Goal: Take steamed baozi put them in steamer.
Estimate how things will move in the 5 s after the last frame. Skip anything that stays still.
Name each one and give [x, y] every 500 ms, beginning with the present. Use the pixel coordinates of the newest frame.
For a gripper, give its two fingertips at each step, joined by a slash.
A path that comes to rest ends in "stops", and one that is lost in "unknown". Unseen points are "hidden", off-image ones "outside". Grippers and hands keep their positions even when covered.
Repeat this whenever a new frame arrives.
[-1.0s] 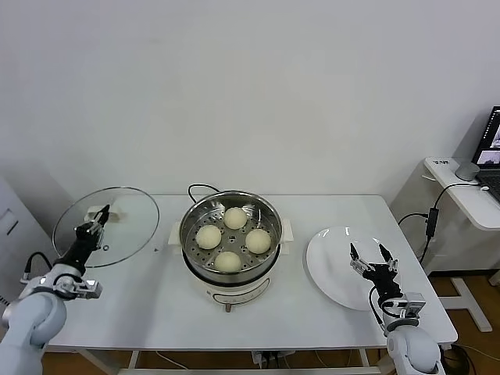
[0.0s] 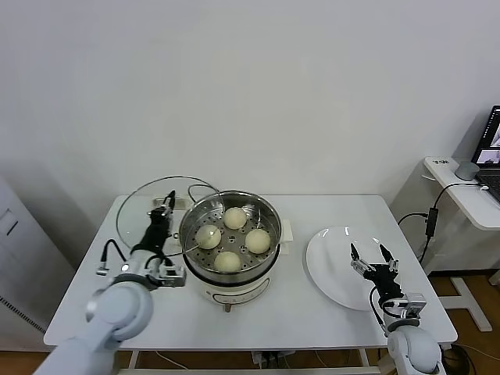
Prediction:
glass lid: [170, 216] [200, 221] [220, 225] [227, 228] [229, 230] stops
robot's left gripper: [169, 192]/[170, 194] [202, 198]/[202, 199] [221, 199]/[222, 201] [230, 204]/[230, 205] [232, 207]/[232, 208] [231, 209]/[231, 211] [222, 208]/[225, 218] [206, 188]/[232, 212] [142, 193]/[175, 201] [114, 218]/[145, 220] [112, 237]/[141, 238]

